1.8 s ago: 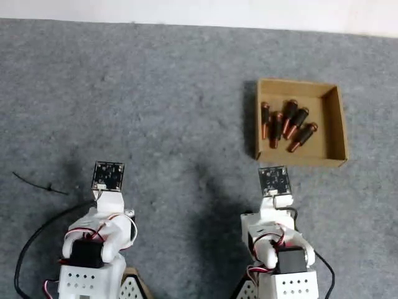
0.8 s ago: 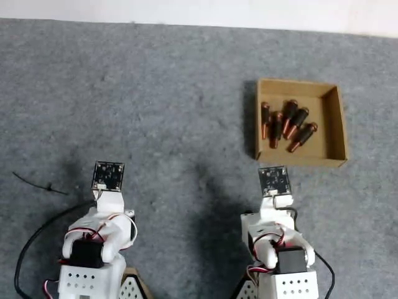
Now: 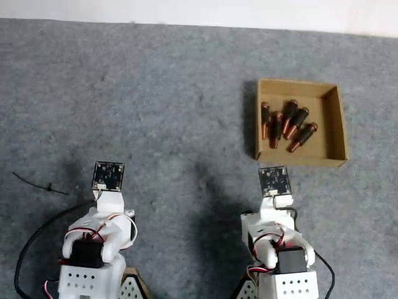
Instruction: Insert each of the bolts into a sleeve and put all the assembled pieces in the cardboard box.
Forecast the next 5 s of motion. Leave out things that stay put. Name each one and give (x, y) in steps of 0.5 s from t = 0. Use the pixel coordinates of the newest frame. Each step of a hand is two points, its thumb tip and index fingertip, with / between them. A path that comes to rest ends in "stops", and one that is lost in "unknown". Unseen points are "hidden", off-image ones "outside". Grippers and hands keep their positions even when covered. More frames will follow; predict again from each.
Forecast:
copper bolt: (276, 130) (276, 130) (276, 130) (276, 130) (251, 121) (202, 114) (186, 137) (186, 159) (186, 159) (186, 159) hidden
black sleeve: (277, 130) (277, 130) (277, 130) (277, 130) (249, 124) (194, 137) (175, 169) (175, 169) (175, 169) (175, 169) hidden
copper bolt: (265, 120) (265, 120) (265, 120) (265, 120) (265, 120) (265, 120) (265, 120) (265, 120) (271, 104) (238, 120) (174, 181)
black sleeve: (266, 115) (266, 115) (266, 115) (266, 115) (266, 115) hidden (266, 115) (266, 115) (274, 100) (242, 119) (175, 181)
human hand: outside outside outside outside (240, 123)/(249, 105) (193, 109)/(202, 92) (180, 127)/(181, 109) (212, 138)/(210, 112) (265, 108)/(266, 88) (229, 121)/(233, 110) (169, 177)/(169, 167)

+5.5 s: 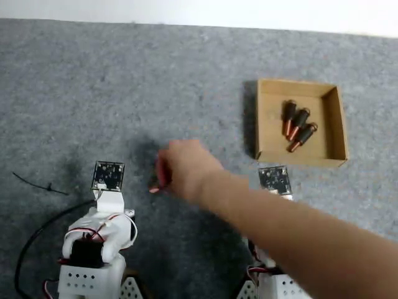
copper bolt: (169, 185) (163, 207) (163, 207) (163, 207) (163, 207) (163, 207) (165, 204) (169, 199) stops
copper bolt: (289, 117) (289, 117) hidden (192, 130) hidden hidden hidden (154, 166) stops
black sleeve: (289, 112) hidden hidden (192, 125) hidden hidden hidden (161, 178) stops
copper bolt: (299, 123) (299, 123) hidden (298, 123) (298, 123) (298, 123) (298, 123) (298, 123) (278, 130) (244, 142) (210, 154)
black sleeve: (301, 119) hidden hidden hidden hidden (299, 119) (299, 119) (299, 119) (275, 133) (234, 156) (194, 179)
copper bolt: (303, 137) (303, 137) (303, 137) hidden hidden (303, 138) (303, 138) (303, 138) (301, 138) (297, 140) (294, 141)
black sleeve: (305, 135) hidden hidden hidden hidden (303, 136) hidden hidden hidden hidden (290, 138)
human hand: (165, 186)/(160, 175) (246, 107)/(244, 91) (280, 126)/(282, 114) (189, 114)/(185, 105) (170, 146)/(163, 131) (151, 177)/(142, 158) (187, 173)/(183, 150) (260, 145)/(264, 121) (268, 135)/(273, 114) (233, 139)/(234, 122) (198, 143)/(195, 130)

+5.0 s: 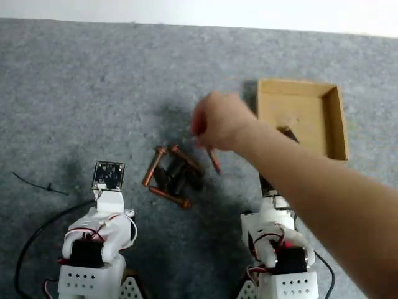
copper bolt: (210, 154) (206, 168) stops
copper bolt: (294, 141) hidden (247, 113) (228, 134) (205, 160) (191, 185) (201, 194) stops
black sleeve: (290, 138) hidden (245, 113) (221, 126) (191, 143) (167, 157) stops
human hand: (198, 143)/(195, 130) (269, 141)/(272, 128) (252, 109)/(254, 95) (225, 121)/(227, 107) (202, 144)/(205, 132) (190, 170)/(193, 159) (225, 165)/(222, 150) outside outside outside outside

